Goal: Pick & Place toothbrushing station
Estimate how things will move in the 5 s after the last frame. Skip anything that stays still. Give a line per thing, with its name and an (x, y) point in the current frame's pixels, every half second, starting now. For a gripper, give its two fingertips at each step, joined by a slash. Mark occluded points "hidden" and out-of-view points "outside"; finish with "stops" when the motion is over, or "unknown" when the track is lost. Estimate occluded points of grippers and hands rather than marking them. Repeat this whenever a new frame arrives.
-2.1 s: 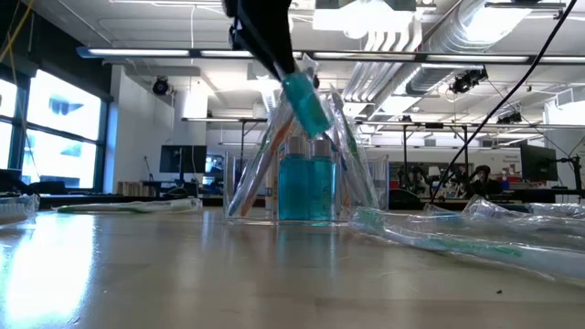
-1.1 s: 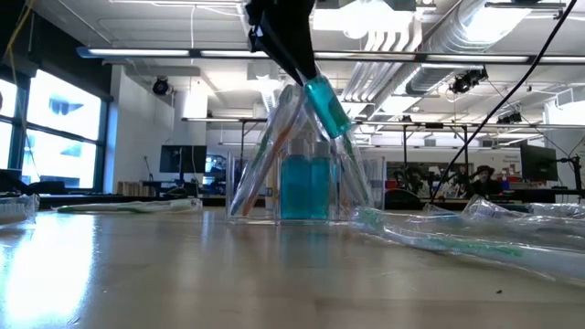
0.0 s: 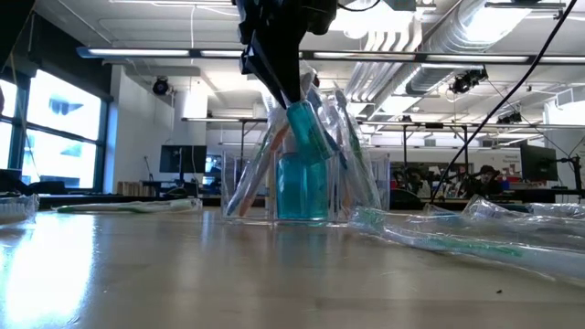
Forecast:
small blue mouthwash bottle: (306, 125) (311, 129) (317, 133) (321, 140) (324, 156) (326, 173) (327, 180) stops
clear acrylic organizer: (305, 189) (309, 189) (313, 189) stops
robot's left gripper: (289, 110)/(292, 106) (295, 110)/(301, 105) (308, 121)/(316, 113) (310, 119)/(319, 111) (324, 115)/(340, 99) (316, 56)/(329, 28) (190, 66)/(187, 55) (176, 133)/(170, 137) (171, 167)/(166, 170) (167, 125)/(163, 126) (192, 134)/(195, 132)

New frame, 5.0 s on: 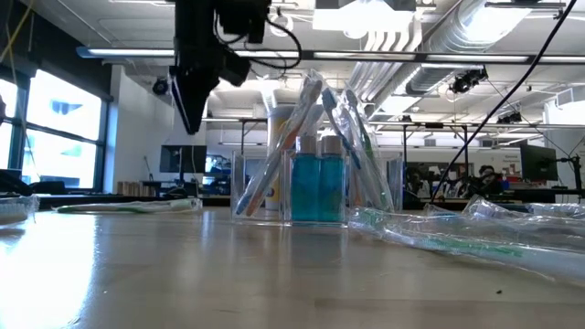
wrapped green toothbrush: (128, 207) (128, 207) (128, 207) (122, 207) (114, 184) (129, 84) (214, 50) (258, 45) (257, 67) (265, 123) (269, 141)
robot's left gripper: (192, 134)/(195, 132) (171, 178)/(173, 178) (166, 201)/(168, 206) (144, 215)/(145, 220) (133, 208)/(133, 209) (186, 63)/(186, 63) outside outside (273, 25)/(273, 24) (282, 76)/(282, 75) (284, 103)/(284, 103)

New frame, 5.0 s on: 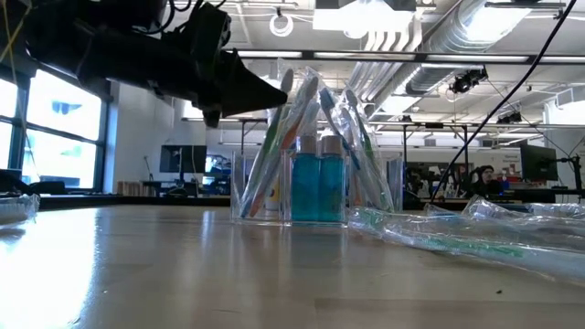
robot's left gripper: (284, 103)/(284, 103) (283, 107)/(288, 94) (273, 58)/(276, 39) (248, 34)/(241, 7) (242, 46)/(232, 18) (241, 47)/(232, 20) (236, 62)/(226, 38) (236, 62)/(226, 38) (233, 71)/(223, 48) stops
robot's right gripper: outside outside outside outside outside outside (544, 211)/(553, 209) (518, 209)/(529, 210) (521, 209)/(530, 210) (535, 217)/(544, 218) (538, 235)/(548, 237)

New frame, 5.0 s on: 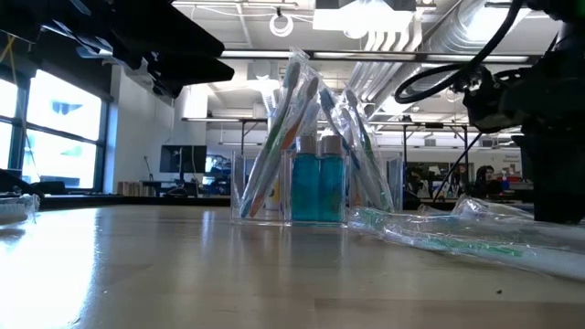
wrapped pink toothbrush: (525, 218) (522, 218) (522, 196) (525, 94) (532, 33) (529, 6) (449, 5) (385, 20) (367, 95) (367, 128) (369, 141)
robot's left gripper: (232, 73)/(222, 50) (232, 73)/(222, 51) (232, 74)/(222, 52) (231, 75)/(222, 52) (230, 86)/(222, 61) (236, 101)/(229, 77) (236, 92)/(227, 66) stops
robot's right gripper: (538, 235)/(548, 237) (523, 239)/(528, 239) (524, 231)/(525, 231) (510, 91)/(509, 92) outside outside outside outside (354, 52)/(354, 52) (354, 105)/(354, 105) (356, 118)/(360, 123)

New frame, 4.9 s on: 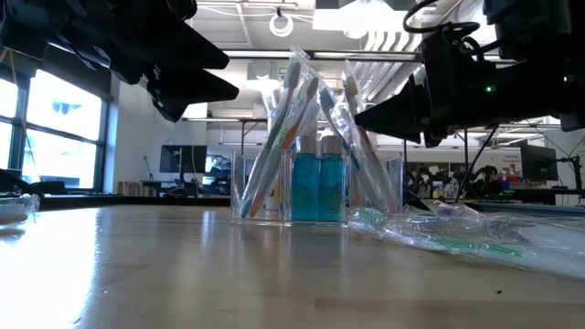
wrapped blue toothbrush: (489, 221) (489, 221) (489, 221) (489, 221) (489, 221) (490, 222) (489, 200) (488, 86) (495, 3) (479, 4) (480, 3)
robot's left gripper: (235, 92)/(226, 63) (235, 92)/(226, 63) (235, 92)/(225, 63) (236, 92)/(226, 63) (235, 94)/(226, 66) (236, 95)/(227, 68) (237, 94)/(228, 67) (256, 44)/(247, 9) outside outside outside
robot's right gripper: (356, 119)/(359, 123) (374, 60)/(375, 74) (461, 45)/(446, 67) (516, 139)/(490, 152) (514, 232)/(492, 227) (504, 250)/(496, 246) (494, 226)/(493, 225) (449, 83)/(448, 83) outside outside outside

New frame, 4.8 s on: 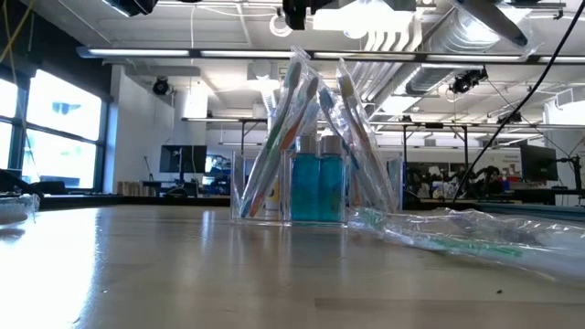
wrapped blue toothbrush: (471, 5) (494, 2) (486, 2) (507, 2) (438, 14) (279, 56) (260, 86) (261, 116) (261, 134) stops
robot's left gripper: outside outside outside outside outside (280, 14)/(280, 14) (265, 70)/(266, 70) (269, 117)/(270, 117) (266, 119)/(270, 115) (282, 80)/(290, 69) (237, 9)/outside
robot's right gripper: outside outside outside outside outside outside outside outside/(487, 4) stops

